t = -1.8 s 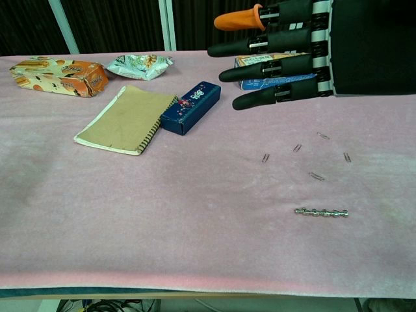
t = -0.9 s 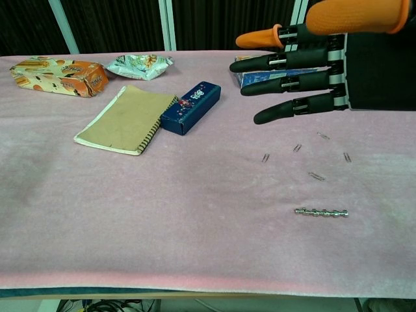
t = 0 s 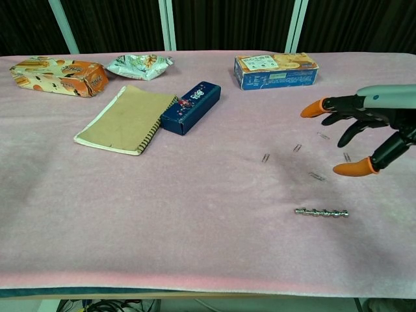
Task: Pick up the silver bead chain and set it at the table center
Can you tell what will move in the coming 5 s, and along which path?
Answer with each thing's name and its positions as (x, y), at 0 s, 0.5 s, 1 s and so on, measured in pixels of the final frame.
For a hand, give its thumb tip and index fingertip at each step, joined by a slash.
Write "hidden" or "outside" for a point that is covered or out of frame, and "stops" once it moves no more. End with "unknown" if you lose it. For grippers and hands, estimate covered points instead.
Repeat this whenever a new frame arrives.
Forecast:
robot hand with orange fingertips: (333, 170)/(301, 115) (303, 199)/(287, 166) (289, 212)/(285, 193) (293, 215)/(293, 201) (297, 217)/(300, 207) stops

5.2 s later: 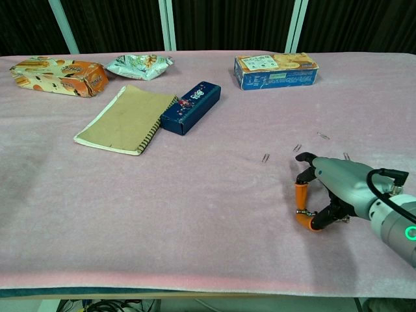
silver bead chain: (323, 216) (319, 214) (308, 193) (278, 143) (265, 131) (247, 124) (247, 133) (251, 141) (255, 141) (260, 132) (284, 116)
metal paper clip: (266, 158) (266, 158) (266, 158) (266, 158) (266, 158) (266, 158) (266, 158) (266, 158) (265, 155) (270, 147) (292, 132)
robot hand with orange fingertips: (296, 215)/(302, 211) (293, 212)/(298, 207) (282, 188)/(287, 183) (256, 128)/(262, 125) (247, 115)/(252, 112) (231, 108)/(235, 106) (231, 117)/(236, 114) (236, 124)/(241, 121) (241, 123)/(246, 120) (247, 114)/(252, 111) (271, 98)/(276, 95)

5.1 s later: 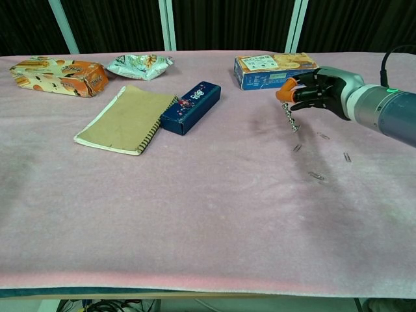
silver bead chain: (289, 113) (285, 125) (285, 131) (287, 133) (292, 110) (315, 107) (311, 121) (314, 120) (320, 122) (337, 138) (343, 139)
metal paper clip: (296, 129) (292, 140) (291, 146) (292, 148) (298, 125) (321, 122) (318, 136) (320, 136) (326, 139) (344, 155) (348, 155)
metal paper clip: (297, 148) (297, 148) (297, 148) (296, 146) (300, 124) (324, 122) (320, 135) (322, 135) (329, 138) (346, 153) (350, 153)
metal paper clip: (323, 136) (323, 136) (323, 136) (323, 136) (323, 136) (323, 136) (323, 136) (326, 136) (333, 139) (351, 154) (355, 155)
robot hand with orange fingertips: (276, 95)/(281, 92) (274, 106)/(279, 104) (273, 112)/(278, 110) (276, 114)/(281, 111) (282, 92)/(287, 89) (305, 90)/(310, 88) (302, 103)/(307, 101) (304, 102)/(309, 100) (311, 103)/(316, 100) (327, 121)/(332, 117) (333, 120)/(338, 116)

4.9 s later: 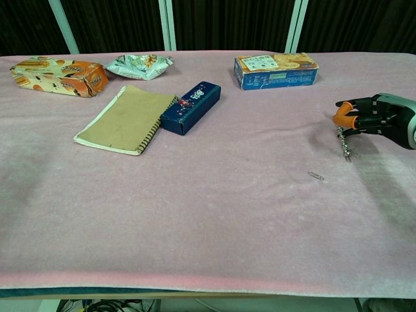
silver bead chain: (343, 138) (343, 142) (330, 142) (308, 157) (296, 166) (304, 161) (310, 157) (309, 151) (309, 149) (315, 154) (315, 154)
metal paper clip: (348, 154) (348, 157) (335, 160) (314, 176) (302, 183) (310, 178) (316, 175) (315, 169) (316, 167) (321, 171) (321, 171)
metal paper clip: (350, 152) (350, 156) (338, 158) (318, 173) (305, 180) (312, 175) (319, 172) (319, 166) (319, 164) (323, 169) (324, 168)
metal paper clip: (355, 154) (355, 157) (342, 159) (322, 174) (310, 180) (316, 175) (323, 173) (322, 167) (323, 165) (328, 169) (328, 169)
metal paper clip: (347, 157) (348, 159) (335, 162) (315, 178) (304, 185) (311, 180) (317, 176) (317, 170) (317, 169) (323, 173) (323, 173)
metal paper clip: (317, 176) (317, 176) (317, 176) (317, 176) (317, 176) (318, 176) (323, 175) stops
robot hand with orange fingertips: (333, 119)/(338, 116) (333, 122)/(339, 119) (320, 122)/(326, 118) (297, 137)/(302, 134) (283, 146)/(289, 142) (292, 141)/(298, 138) (299, 138)/(305, 134) (299, 131)/(305, 127) (299, 130)/(305, 127) (304, 137)/(310, 133) (304, 135)/(310, 131)

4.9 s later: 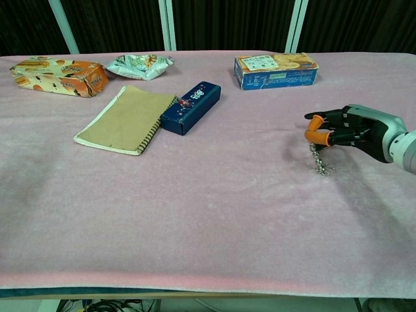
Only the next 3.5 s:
silver bead chain: (315, 153) (313, 154) (302, 150) (269, 150) (263, 164) (261, 172) stops
metal paper clip: (321, 171) (319, 172) (313, 166) (285, 162) (281, 171) stops
metal paper clip: (324, 168) (322, 168) (315, 161) (286, 157) (281, 166) stops
metal paper clip: (329, 168) (327, 170) (319, 160) (290, 153) (283, 161) stops
metal paper clip: (323, 172) (321, 174) (315, 166) (288, 162) (283, 171) stops
metal paper clip: (324, 172) (323, 173) (315, 164) (286, 156) (280, 164) stops
robot hand with orange fingertips: (305, 135)/(311, 131) (303, 135)/(309, 132) (287, 134)/(293, 130) (249, 138)/(254, 134) (241, 161)/(244, 157) (246, 171)/(225, 127) (287, 121)/(272, 75) (407, 49)/(415, 10)

